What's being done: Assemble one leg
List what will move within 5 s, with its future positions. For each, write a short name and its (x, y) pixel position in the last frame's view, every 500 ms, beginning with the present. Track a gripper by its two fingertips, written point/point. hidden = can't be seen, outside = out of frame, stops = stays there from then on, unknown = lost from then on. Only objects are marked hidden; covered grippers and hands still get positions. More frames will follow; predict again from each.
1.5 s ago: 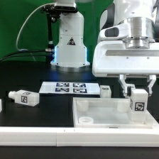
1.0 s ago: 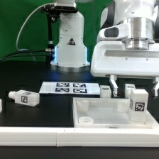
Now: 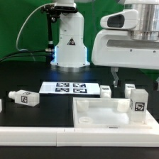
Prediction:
gripper: (121, 87)/(152, 89) (121, 95)/(151, 97) (125, 98)/(148, 100) (130, 98)/(143, 100) (135, 99)/(146, 103) (144, 101)/(148, 105) (139, 98)/(154, 105) (131, 100)/(158, 105) (125, 103)/(156, 104) (133, 104)/(147, 105) (135, 103)/(146, 106)

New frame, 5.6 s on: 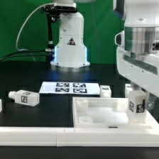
gripper: (140, 102)/(146, 107) (123, 103)/(151, 108) (120, 104)/(151, 104) (128, 104)/(142, 105) (132, 103)/(144, 107) (137, 103)/(142, 107) (139, 104)/(141, 108) (128, 103)/(152, 110) (127, 104)/(151, 109) (134, 105)/(145, 108) (139, 105)/(142, 109)

